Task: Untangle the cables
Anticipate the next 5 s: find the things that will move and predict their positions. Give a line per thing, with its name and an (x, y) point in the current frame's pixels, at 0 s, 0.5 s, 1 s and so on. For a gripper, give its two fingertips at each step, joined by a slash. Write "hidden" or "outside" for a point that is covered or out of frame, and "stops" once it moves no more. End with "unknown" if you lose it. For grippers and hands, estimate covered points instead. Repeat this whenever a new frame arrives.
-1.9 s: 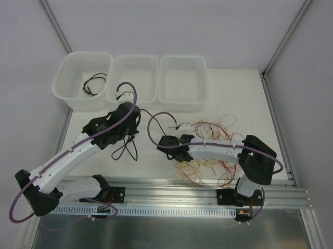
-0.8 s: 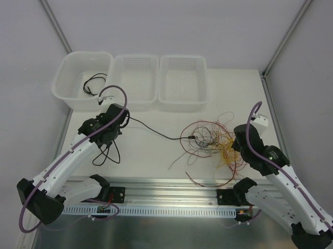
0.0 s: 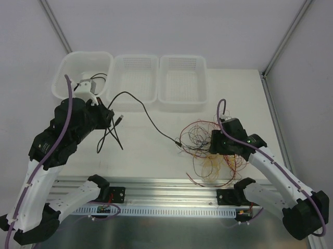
black USB cable: (126, 125) (128, 131) (128, 135) (128, 137) (127, 138) (125, 141) (122, 133) (106, 85) (86, 73) (84, 77) (87, 77)
robot's left gripper: (113, 112)/(114, 112) (119, 122)/(120, 122) (118, 124)/(119, 124) (118, 126)/(119, 126) (114, 127)/(115, 127) (113, 126)/(113, 126) (113, 119)/(114, 119) (97, 67)/(98, 67) (54, 44)/(55, 43) (71, 63)/(72, 62) (70, 69)/(85, 57)
robot's right gripper: (210, 150)/(220, 151) (192, 142)/(203, 138) (176, 146)/(186, 144) (172, 147)/(178, 147) (188, 141)/(188, 141) (212, 147)/(212, 147) (213, 142)/(223, 143) (208, 147)/(228, 147) stops

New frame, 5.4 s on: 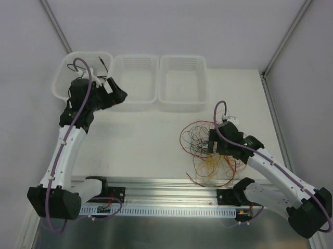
thick red wire: (208, 151) (206, 153) (174, 151) (174, 150) (174, 150) (176, 153) (177, 155) (177, 155) (177, 155) (177, 154) (181, 152)
thick yellow wire: (212, 161) (194, 160) (165, 154) (164, 152) (164, 151) (160, 158) (156, 163) (155, 164) (155, 164) (155, 164) (152, 164)
tangle of thin red, orange and black wires: (212, 150) (203, 149) (171, 148) (171, 147) (171, 147) (167, 154) (164, 158) (162, 160) (162, 160) (162, 160) (159, 159)
robot's left gripper: (109, 99)/(126, 92) (115, 134)/(131, 131) (117, 136)/(132, 133) (138, 140)/(154, 140) (165, 134)/(182, 133) (168, 144)/(169, 144) (160, 154)/(160, 154) (160, 154)/(161, 154) (161, 154)/(162, 154) (161, 154)/(161, 154) (156, 152)/(157, 152)
robot's right gripper: (210, 148)/(229, 150) (180, 155)/(192, 153) (159, 140)/(175, 135) (203, 146)/(221, 146) (207, 146)/(226, 147) (200, 143)/(218, 142) (186, 136)/(193, 134) (174, 136)/(179, 134) (177, 135)/(179, 134) (176, 136)/(178, 135) (196, 132)/(196, 132)

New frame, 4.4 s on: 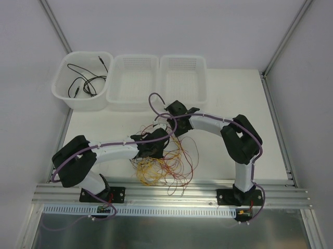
thick red wire: (177, 155) (178, 154) (204, 143) (233, 119) (223, 95) (201, 72) (191, 61) (185, 72) (184, 77) stops
thick yellow wire: (155, 164) (154, 164) (136, 162) (133, 158) (133, 156) (133, 156) (133, 156) (133, 156) (133, 156) (133, 156) (136, 154)
tangle of thin red, orange and black wires: (162, 160) (161, 159) (142, 158) (136, 155) (136, 154) (135, 153) stops
robot's left gripper: (161, 154)/(161, 154) (157, 153)/(158, 153) (137, 146)/(138, 146) (129, 143)/(130, 143) (128, 130)/(145, 126) (119, 116)/(139, 116) (111, 124)/(131, 125) (110, 124)/(130, 124) (110, 124)/(130, 125) (106, 124)/(126, 124) (95, 125)/(115, 121)
robot's right gripper: (176, 136)/(178, 134) (188, 133)/(188, 133) (243, 120)/(243, 120) (260, 94)/(260, 94) (242, 77)/(242, 77) (229, 30)/(229, 30) (203, 33)/(203, 33) (192, 69)/(196, 70) (193, 65)/(208, 66) (163, 117)/(177, 112) (145, 157)/(156, 151)

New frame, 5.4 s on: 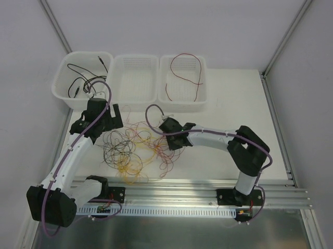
thick yellow wire: (138, 151) (162, 145) (162, 145) (162, 145) (162, 146) (162, 147) (162, 147) (162, 144) (156, 134) (143, 114) (138, 114)
tangle of thin red, orange and black wires: (138, 149) (164, 145) stops
robot's left gripper: (101, 126)/(120, 122) (119, 130)/(136, 128) (142, 134)/(158, 136) (154, 132)/(165, 139) (165, 132)/(168, 134) (164, 135)/(170, 141) (166, 136)/(171, 142) (167, 137)/(167, 138) (155, 116)/(155, 116) (126, 91)/(127, 92) (118, 90)/(119, 91)
robot's right gripper: (173, 147)/(173, 147) (199, 139)/(202, 139) (198, 136)/(210, 134) (201, 140)/(220, 138) (205, 140)/(224, 138) (205, 140)/(224, 138) (205, 140)/(224, 139) (196, 145)/(213, 143) (184, 146)/(198, 146) (208, 144)/(213, 146) (212, 138)/(228, 141)

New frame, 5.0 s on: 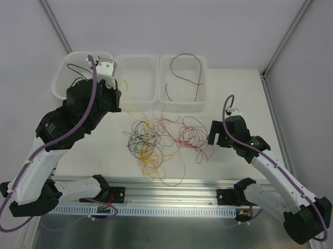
thick yellow wire: (137, 114) (145, 122) (138, 113) (138, 112) (142, 122) (165, 99) (181, 80) (164, 102) (147, 123) (146, 130) (145, 88)
robot's left gripper: (120, 91)/(121, 91) (132, 104)/(133, 104) (124, 96)/(124, 96) (126, 94)/(127, 94) (128, 99)/(136, 101) (123, 110)/(143, 114) (134, 111)/(150, 122) (147, 117)/(158, 132) (148, 116)/(157, 129) (150, 120)/(150, 121) (143, 80)/(143, 80)
robot's right gripper: (208, 138)/(225, 140) (176, 140)/(189, 132) (152, 137)/(160, 124) (143, 133)/(149, 125) (147, 126)/(147, 126) (169, 84)/(169, 83) (176, 94)/(176, 94) (162, 109)/(162, 109) (146, 119)/(146, 119) (147, 124)/(156, 119) (180, 131)/(196, 121)

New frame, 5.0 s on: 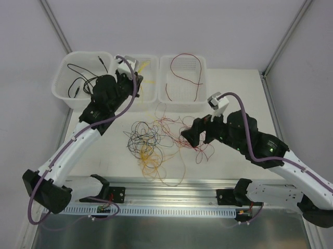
thick yellow wire: (145, 84) (142, 76) (137, 80) stops
tangle of thin red, orange and black wires: (165, 144) (165, 144) (165, 144) (165, 144) (165, 144) (165, 144) (165, 144) (168, 142) (174, 140) (177, 141) (179, 143)
robot's left gripper: (142, 76)/(142, 76) (134, 60)/(134, 60) (124, 71)/(139, 72) (133, 101)/(151, 103) (136, 137)/(152, 139) (132, 136)/(149, 138) (125, 134)/(141, 132) (125, 134)/(142, 133) (128, 135)/(144, 134) (130, 135)/(146, 134) (136, 127)/(150, 129)
robot's right gripper: (182, 132)/(199, 122) (204, 144)/(222, 136) (204, 146)/(222, 138) (193, 153)/(211, 145) (177, 154)/(193, 147) (156, 163)/(169, 152) (153, 164)/(155, 162) (166, 130)/(166, 130) (195, 108)/(195, 108) (218, 66)/(218, 66) (194, 103)/(195, 103)

